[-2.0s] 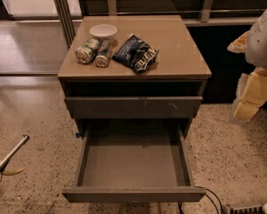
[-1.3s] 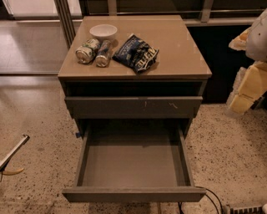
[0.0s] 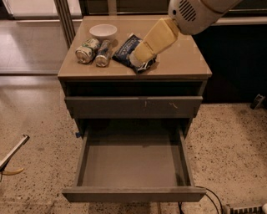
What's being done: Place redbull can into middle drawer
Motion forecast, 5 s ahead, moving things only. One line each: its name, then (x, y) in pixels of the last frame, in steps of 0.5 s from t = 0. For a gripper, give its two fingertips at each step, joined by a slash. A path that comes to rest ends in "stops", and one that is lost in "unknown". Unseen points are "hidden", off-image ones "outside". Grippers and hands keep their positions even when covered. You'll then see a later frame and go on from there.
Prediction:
robot gripper with yellow fingers: (134, 62)/(179, 25) (132, 60)/(180, 24) (125, 51)/(181, 26) (113, 40)/(177, 31) (93, 36)/(159, 43) (80, 38)/(147, 54) (81, 37)/(148, 55) (77, 34)/(146, 54) (68, 30)/(137, 53) (66, 30)/(131, 52) (71, 32)/(129, 51)

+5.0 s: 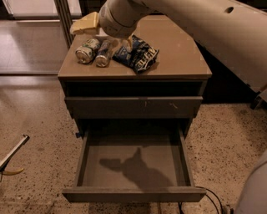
robot gripper with yellow fingers: (71, 32)/(129, 51) (71, 31)/(129, 52) (68, 32)/(125, 51) (72, 35)/(123, 54) (78, 38)/(120, 55) (89, 46)/(112, 55) (93, 50)/(109, 56) (92, 50)/(111, 57) (90, 49)/(113, 58) (88, 51)/(111, 59) (87, 52)/(108, 61)

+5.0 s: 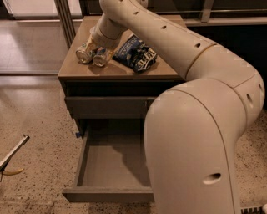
slim blue and silver Red Bull can: (102, 53) (101, 53) (100, 53) (100, 52) (100, 52) (102, 51) (106, 49) (112, 54) (119, 62) (116, 75) (113, 87)
robot gripper with yellow fingers: (87, 52)/(108, 61) (88, 54)/(107, 62) (88, 56)/(105, 63) (89, 56)/(105, 63) (89, 56)/(105, 62) (90, 55)/(107, 62) (95, 53)/(112, 60) (103, 58)/(120, 65) (112, 67)/(126, 73) (111, 78)/(123, 84) (111, 90)/(120, 96)

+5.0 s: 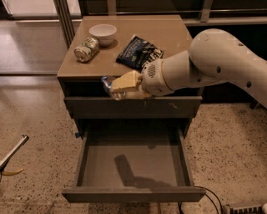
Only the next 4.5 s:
slim blue and silver Red Bull can: (113, 87) (117, 107) (123, 125) (136, 139) (150, 153) (164, 167) (167, 173) stops
robot gripper with yellow fingers: (111, 90)/(120, 96) (117, 107)/(124, 111) (116, 127)/(121, 130) (116, 141)/(119, 142) (113, 144)/(117, 145) (111, 146)/(114, 147) (102, 147)/(121, 151) (92, 138)/(134, 147) (92, 136)/(136, 145) (95, 122)/(145, 130)

